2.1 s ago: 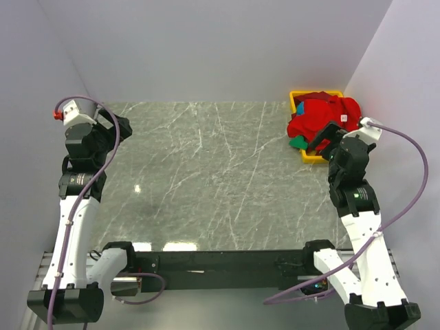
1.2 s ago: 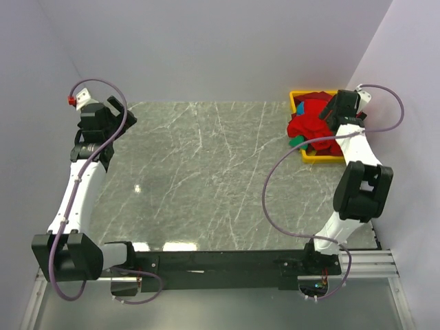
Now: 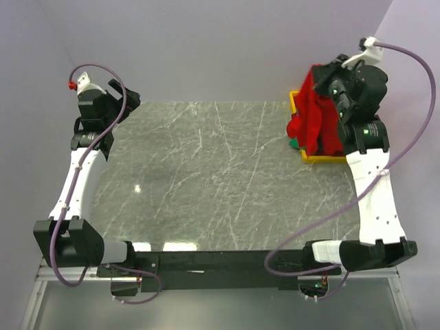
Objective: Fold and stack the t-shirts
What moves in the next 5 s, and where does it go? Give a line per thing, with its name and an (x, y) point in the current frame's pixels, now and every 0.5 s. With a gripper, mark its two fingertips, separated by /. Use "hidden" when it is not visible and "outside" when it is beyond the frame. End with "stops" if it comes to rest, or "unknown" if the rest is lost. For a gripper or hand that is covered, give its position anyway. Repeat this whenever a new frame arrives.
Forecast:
red t-shirt: (319, 115) (261, 114) (244, 169) stops
robot's left gripper: (120, 109)/(137, 94) (112, 103)/(131, 89) (129, 136)/(147, 124) (162, 167)/(175, 160) (172, 171)/(181, 166) (174, 170)/(179, 168) (177, 168)/(177, 168) (179, 167)/(179, 167) (179, 167)/(179, 167) (179, 166)/(179, 166) (178, 161)/(178, 161)
robot's right gripper: (316, 67)/(316, 67) (269, 30)/(269, 30) (285, 128)/(302, 136) (274, 141)/(289, 146) (264, 145)/(279, 149) (257, 151)/(271, 154) (243, 184)/(256, 184) (240, 193)/(252, 192) (235, 186)/(245, 186) (241, 182)/(242, 182) (245, 179)/(245, 179)

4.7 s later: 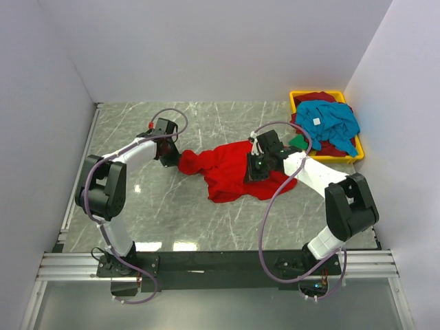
red t-shirt: (243, 171) (240, 166) (226, 136) (211, 113) (199, 138) (205, 122) (211, 106) (217, 130) (211, 170) (205, 185) (204, 185)
robot's left gripper: (178, 164)/(178, 164) (176, 147)/(176, 147) (153, 75)/(153, 75) (75, 55)/(75, 55) (71, 59)/(71, 59) (110, 55)/(110, 55) (59, 61)/(59, 61) (39, 73)/(39, 73) (123, 96)/(125, 94) (136, 115)/(153, 102) (144, 151)/(161, 137)
robot's right gripper: (244, 182)/(244, 182) (250, 158)/(250, 158) (279, 68)/(279, 68) (318, 47)/(318, 47) (344, 23)/(344, 23) (294, 28)/(294, 28) (350, 4)/(350, 4) outside (281, 41)/(281, 41) (262, 91)/(280, 95) (248, 145)/(264, 147)

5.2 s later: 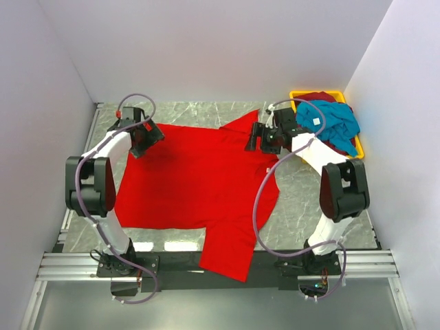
red t-shirt: (204, 186) (205, 178) (207, 170) (208, 163) stops
robot's left gripper: (147, 153)/(163, 140) (150, 156)/(166, 144) (155, 141)/(170, 129) (162, 126)/(177, 115) (138, 133)/(155, 120) (114, 167)/(127, 155) (110, 174)/(119, 165) (112, 180)/(119, 173) (116, 174)/(116, 174) (119, 171)/(119, 171) (122, 171)/(122, 171)
robot's right gripper: (246, 149)/(262, 151) (244, 156)/(258, 159) (247, 142)/(261, 147) (250, 128)/(263, 134) (250, 126)/(264, 132) (247, 126)/(262, 130) (249, 136)/(264, 140) (249, 135)/(264, 139) (249, 138)/(264, 140) (233, 188)/(248, 183) (227, 226)/(240, 218)

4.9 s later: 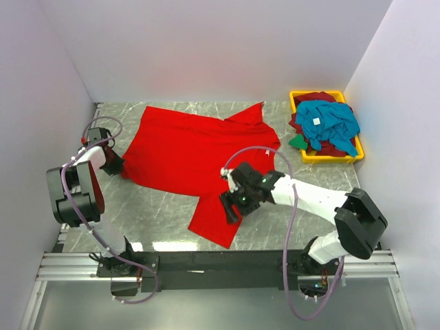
red t-shirt: (208, 163) (208, 163) (208, 163) (208, 163) (208, 164) (207, 166) (206, 166) (205, 162) (207, 155) stops
robot's left gripper: (121, 171)/(121, 171) (123, 168)/(123, 168) (123, 169)/(123, 169) (122, 169)/(122, 169) (120, 168)/(120, 168) (114, 171)/(114, 171) (111, 176)/(111, 176) (116, 166)/(116, 166) (120, 147)/(120, 147) (125, 143)/(125, 143) (131, 142)/(131, 142)
robot's right gripper: (228, 222)/(241, 214) (211, 243)/(225, 235) (217, 246)/(231, 240) (223, 243)/(227, 242) (232, 246)/(232, 246) (232, 246)/(232, 246) (235, 236)/(235, 236) (244, 198)/(244, 198) (250, 170)/(250, 170) (257, 164)/(257, 164) (260, 153)/(260, 153)

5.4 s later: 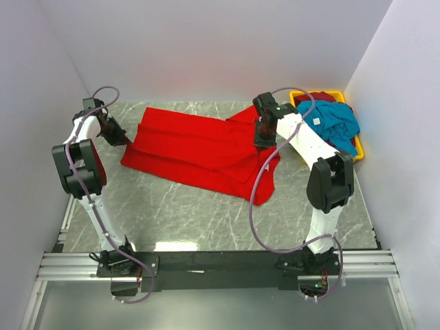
robot's left gripper: (131, 142)/(131, 142) (127, 144)/(132, 139) (120, 155)/(133, 144) (120, 171)/(132, 161) (121, 170)/(130, 162) (122, 169)/(131, 162) (126, 165)/(127, 164) (125, 164)/(125, 164) (121, 164)/(121, 164) (112, 168)/(123, 160) (111, 156)/(125, 146)
robot's right gripper: (259, 150)/(259, 150) (260, 145)/(260, 145) (250, 147)/(263, 150) (252, 184)/(262, 185) (249, 192)/(258, 193) (252, 197)/(261, 198) (256, 202)/(256, 202) (258, 196)/(258, 196) (262, 192)/(262, 192) (260, 194)/(269, 195) (242, 164)/(251, 164)

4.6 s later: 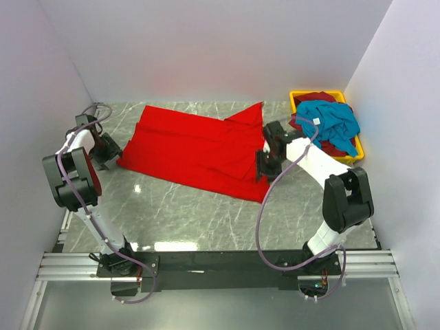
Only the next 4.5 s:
robot's left gripper: (109, 168)/(122, 158) (118, 150)/(132, 141) (131, 161)/(144, 151) (131, 161)/(144, 152) (131, 161)/(144, 152) (132, 164)/(145, 154) (130, 164)/(143, 154) (128, 164)/(141, 154) stops
robot's right gripper: (257, 182)/(266, 183) (239, 168)/(248, 168) (237, 172)/(246, 172) (235, 176)/(243, 176) (239, 180)/(242, 180) (241, 180)/(241, 180) (241, 174)/(242, 174) (238, 167)/(238, 167) (232, 154)/(232, 154) (231, 150)/(231, 150)

